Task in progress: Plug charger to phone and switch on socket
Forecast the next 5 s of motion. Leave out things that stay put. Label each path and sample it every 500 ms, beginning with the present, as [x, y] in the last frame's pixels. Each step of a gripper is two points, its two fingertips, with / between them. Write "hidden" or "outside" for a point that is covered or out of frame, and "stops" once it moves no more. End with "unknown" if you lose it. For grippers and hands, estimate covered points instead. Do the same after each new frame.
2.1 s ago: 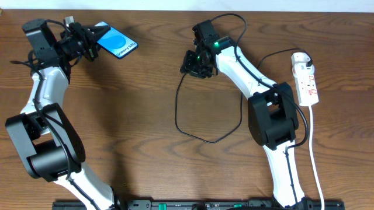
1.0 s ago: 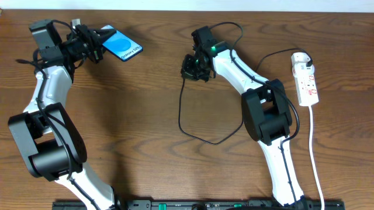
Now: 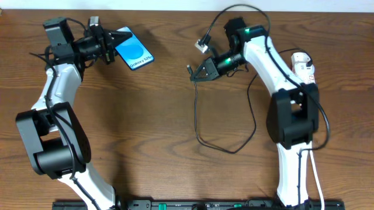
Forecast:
blue Galaxy smartphone: [132, 48] [132, 51] [133, 51] [137, 50] [142, 50] stops
black charger cable: [255, 124] [248, 127] [243, 129] [239, 128] [239, 128] [238, 127] stops
robot's left gripper: [130, 35]/[130, 34] [133, 35]/[133, 34] [134, 36]/[134, 35] [138, 34]/[138, 34] [142, 34]/[142, 34] stops
robot's right gripper: [192, 80]/[192, 80] [170, 90]/[170, 90] [161, 92]/[161, 92] [158, 90]/[158, 90] [158, 90]/[158, 90] [157, 89]/[157, 89] [156, 88]/[156, 88] stops

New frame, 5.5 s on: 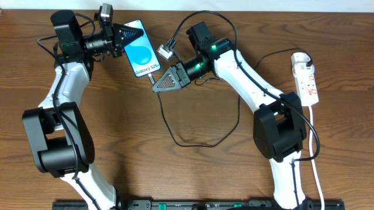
robot's right gripper: [154, 89]/[154, 89] [152, 87]/[152, 87] [151, 85]/[151, 85] [151, 85]/[151, 85] [155, 80]/[155, 80] [155, 89]/[155, 89] [151, 94]/[151, 94] [151, 94]/[151, 94] [151, 93]/[151, 93] [150, 89]/[150, 89] [148, 86]/[148, 86]

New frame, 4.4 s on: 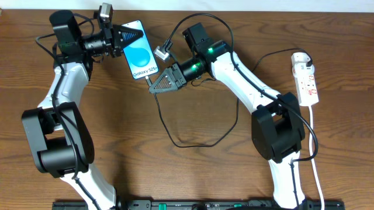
blue Galaxy smartphone: [139, 50] [135, 49] [134, 47] [128, 41] [117, 34] [114, 32] stops
black charger cable: [234, 126] [234, 126] [235, 125] [235, 125] [234, 122] [236, 121] [245, 124] [249, 125] stops
robot's left gripper: [143, 33]/[143, 33] [141, 32]/[141, 32] [140, 31]/[140, 31] [136, 27]/[136, 27] [115, 15]/[114, 14] stops
robot's right gripper: [151, 91]/[151, 91] [148, 87]/[148, 87] [149, 86]/[149, 86] [148, 83]/[148, 83] [166, 75]/[166, 75] [159, 77]/[159, 77] [182, 98]/[182, 98] [190, 99]/[190, 99] [194, 98]/[195, 96] [190, 99]/[197, 96] [191, 95]/[195, 95]

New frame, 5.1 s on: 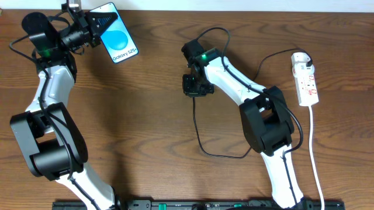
blue Galaxy smartphone: [114, 33] [114, 33] [114, 34] [118, 33] [121, 31] [126, 31] [129, 32] [128, 30] [127, 29] [126, 28] [124, 27]
black charger cable: [251, 125] [251, 125] [247, 129] [237, 126] [232, 122] [230, 121] [230, 121] [229, 120] [229, 119] stops
robot's left gripper: [116, 15]/[116, 14] [116, 15]/[116, 15] [117, 16]/[116, 16] [119, 16]/[119, 15] [123, 13]/[123, 13] [127, 13]/[127, 13] [130, 13]/[130, 13] [130, 13]/[130, 13] [129, 12]/[129, 11] [128, 11]/[128, 10] [125, 10]/[125, 9]
robot's right gripper: [191, 95]/[194, 95] [185, 93]/[185, 93] [164, 84]/[164, 84] [155, 78]/[155, 78] [146, 75]/[146, 75] [144, 72]/[144, 72] [144, 71]/[144, 71] [143, 70]/[143, 70] [143, 68]/[143, 68] [143, 66]/[143, 66] [141, 63]/[141, 63]

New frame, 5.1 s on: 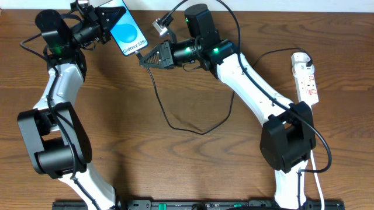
blue Galaxy smartphone: [123, 27] [121, 26] [117, 27] [120, 26] [123, 24] [125, 23] [128, 23] [129, 24] stops
robot's left gripper: [125, 10]/[125, 9] [124, 9]/[124, 9] [119, 10]/[119, 9] [119, 9]/[119, 9] [124, 6]/[124, 6] [122, 4]/[122, 3] [128, 4]/[128, 3] [129, 4]/[129, 4] stops
robot's right gripper: [140, 64]/[140, 64] [138, 63]/[138, 63] [139, 62]/[139, 62] [141, 64]/[141, 64] [142, 63]/[142, 63] [148, 55]/[148, 55] [148, 58]/[148, 58] stops

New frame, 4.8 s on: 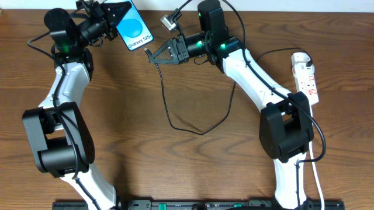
robot's right gripper: [150, 61]/[150, 61] [150, 60]/[150, 60] [150, 60]/[150, 60] [148, 58]/[148, 58] [142, 61]/[142, 61] [147, 58]/[147, 58] stops

